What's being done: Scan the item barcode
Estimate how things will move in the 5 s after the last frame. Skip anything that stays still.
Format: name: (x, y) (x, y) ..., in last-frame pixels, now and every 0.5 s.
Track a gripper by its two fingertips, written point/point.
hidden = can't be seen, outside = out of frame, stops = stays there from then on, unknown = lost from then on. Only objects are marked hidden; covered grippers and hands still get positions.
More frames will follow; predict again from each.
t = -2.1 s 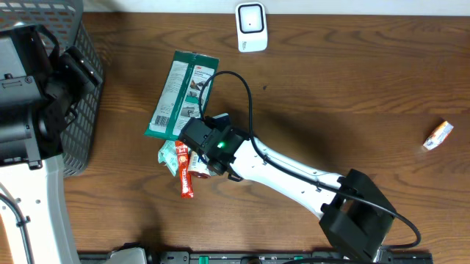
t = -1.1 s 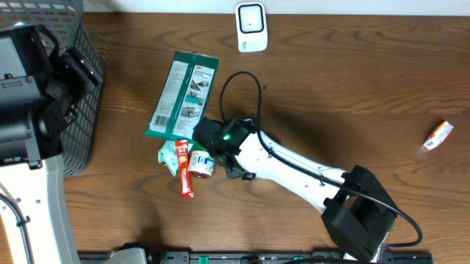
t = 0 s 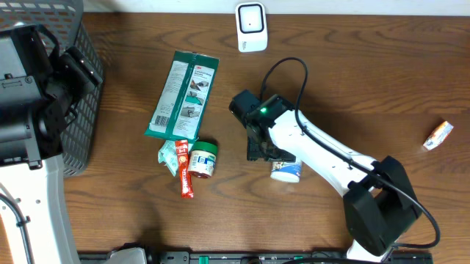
white and blue tub: (287, 166) (296, 167) (291, 169) (275, 170) (265, 171) (261, 169) (263, 169) (273, 166) (293, 158) (290, 160) (287, 163)
robot's right gripper: (259, 155)/(285, 157) (283, 152)/(310, 157) (284, 163)/(308, 169) (273, 163)/(295, 164) (258, 170)/(280, 169) (253, 170)/(274, 168) (249, 172)/(274, 170) (259, 173)/(281, 172) (287, 165)/(307, 165) (286, 171)/(300, 165) (281, 169)/(291, 166)

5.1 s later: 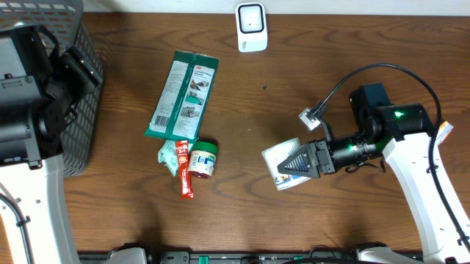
white and blue tub: (286, 164) (290, 138) (297, 94) (295, 57) hidden (292, 62) (271, 34) (245, 20) stops
robot's right gripper: (280, 168)/(290, 165) (285, 153)/(291, 153) (283, 89)/(305, 96) (275, 39)/(300, 54) (297, 66)/(322, 81) (281, 56)/(306, 68) (251, 11)/(273, 23) (237, 7)/(255, 21) (240, 13)/(255, 29) (245, 8)/(258, 25) (243, 10)/(257, 27)

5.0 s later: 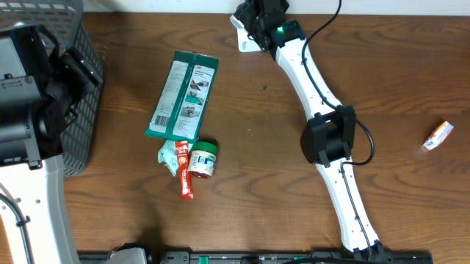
white and blue tub: (248, 19) (309, 9) (376, 35) (438, 79) (444, 105) (417, 111) stops
robot's right gripper: (243, 8)/(256, 25) outside/(311, 1) (385, 26)/(418, 40) (442, 80)/(469, 101) (407, 95)/(427, 113) (402, 115)/(425, 124) (397, 114)/(421, 121) (395, 112)/(432, 122) (395, 101)/(435, 110) (393, 67)/(423, 72) (346, 43)/(386, 47)

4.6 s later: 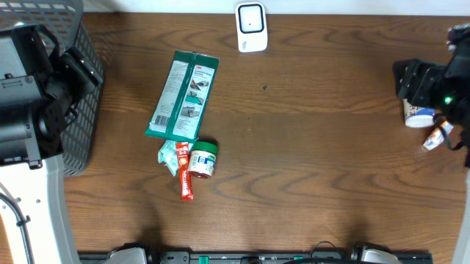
flat green 3M package: (182, 96) (182, 96) (182, 96) (182, 96) (182, 96) (182, 96) (182, 95) (177, 93) (180, 98) (190, 88) (186, 70)
robot's left gripper: (49, 66)/(85, 44) (49, 66)/(85, 44) (49, 66)/(85, 44) (49, 66)/(85, 44) (85, 64)/(105, 55) (152, 80)/(154, 80) (161, 93)/(162, 93) (161, 96)/(162, 96) (160, 92)/(161, 91) (92, 21)/(95, 20) (50, 46)/(55, 43)
robot's right gripper: (397, 63)/(428, 69) (310, 54)/(347, 58) (205, 98)/(239, 95) (183, 108)/(212, 110) (206, 96)/(230, 103) (198, 109)/(218, 113) (185, 117)/(196, 119) (182, 111)/(190, 113) (181, 111)/(181, 111) (196, 113)/(196, 113) (223, 90)/(223, 90)

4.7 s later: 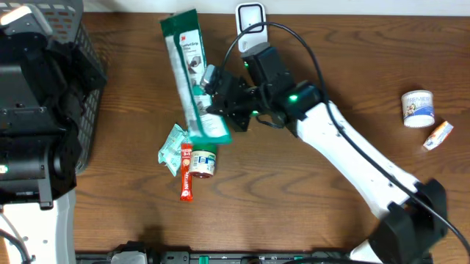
flat green 3M package: (195, 78) (179, 66) (163, 54) (166, 54) (224, 54) (229, 111) (233, 144) (237, 141) (241, 138) stops
robot's left gripper: (67, 29)/(73, 26) (41, 60)/(49, 54) (55, 75)/(65, 68) (58, 79)/(77, 66) (91, 78)/(115, 67) (138, 105)/(156, 98) (192, 113)/(205, 112) (216, 112)/(220, 112) (225, 120)/(229, 120) stops
robot's right gripper: (206, 109)/(206, 109) (226, 83)/(226, 83) (216, 55)/(216, 55) (205, 43)/(205, 43) (248, 76)/(248, 76) (247, 148)/(247, 148) (256, 163)/(256, 163) (262, 157)/(262, 157) (253, 156)/(264, 156) (246, 154)/(253, 154) (249, 150)/(258, 154)

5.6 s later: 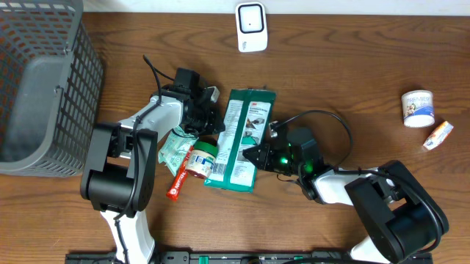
flat green 3M package: (241, 140) (245, 147) (270, 121) (247, 101) (220, 81) (207, 24) (212, 15) (218, 6) (217, 13) (216, 23) (219, 26)
robot's left gripper: (225, 120)/(229, 120) (215, 85)/(218, 85) (93, 67)/(124, 53) (97, 80)/(127, 65) stops
robot's right gripper: (243, 154)/(244, 154) (248, 160)/(248, 160) (275, 141)/(275, 141) (268, 121)/(268, 121) (253, 105)/(253, 105) (240, 22)/(240, 22) outside outside (235, 20)/(235, 20) (226, 31)/(226, 31) (235, 31)/(235, 31)

